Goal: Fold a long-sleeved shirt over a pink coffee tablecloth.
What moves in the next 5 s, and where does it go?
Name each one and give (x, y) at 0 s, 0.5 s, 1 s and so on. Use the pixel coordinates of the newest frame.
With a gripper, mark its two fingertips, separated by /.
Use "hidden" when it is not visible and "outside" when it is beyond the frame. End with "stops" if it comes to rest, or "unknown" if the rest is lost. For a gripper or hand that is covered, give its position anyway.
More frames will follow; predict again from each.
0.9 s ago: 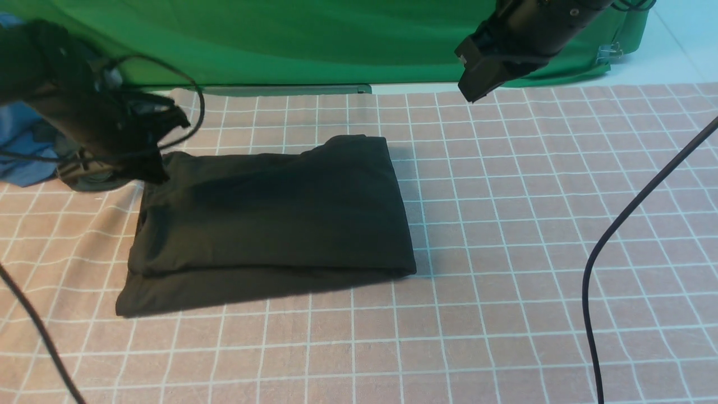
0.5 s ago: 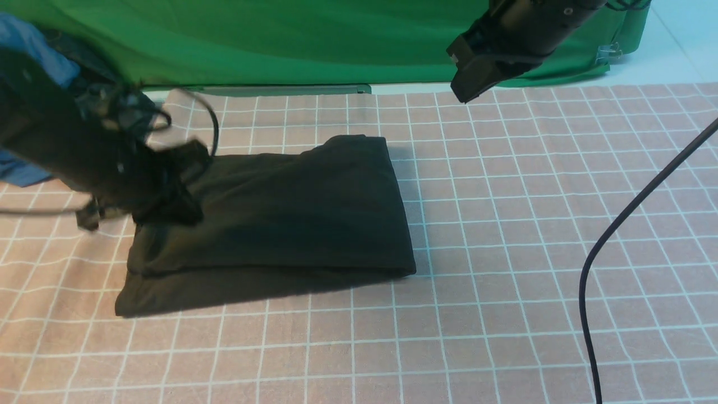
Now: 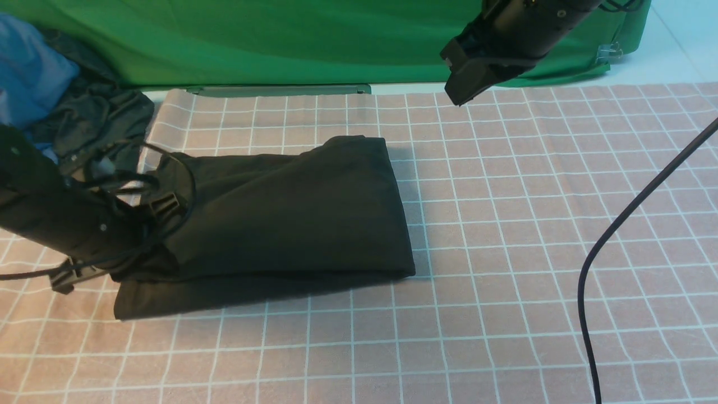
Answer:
dark folded long-sleeved shirt: (270, 224) (270, 224) (270, 224) (282, 228) (314, 237) (349, 247) (356, 249) stops
robot's left gripper: (170, 269)/(171, 268) (99, 218)/(101, 218) (79, 284)/(81, 284) (83, 292)/(84, 291) (86, 299)/(87, 299) (85, 297)/(86, 296) (72, 291)/(73, 290) (72, 287)/(73, 286) outside outside outside
robot's right gripper: (450, 90)/(454, 89) (435, 165)/(468, 155) (380, 234)/(422, 220) (379, 250)/(386, 247) (453, 250)/(461, 247) (479, 256)/(503, 245) outside outside outside outside outside

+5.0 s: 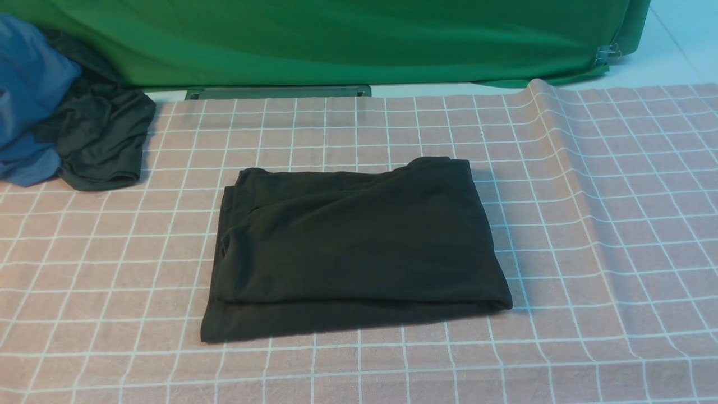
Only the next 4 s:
robot's left gripper: outside (38, 352)/(40, 352) stops

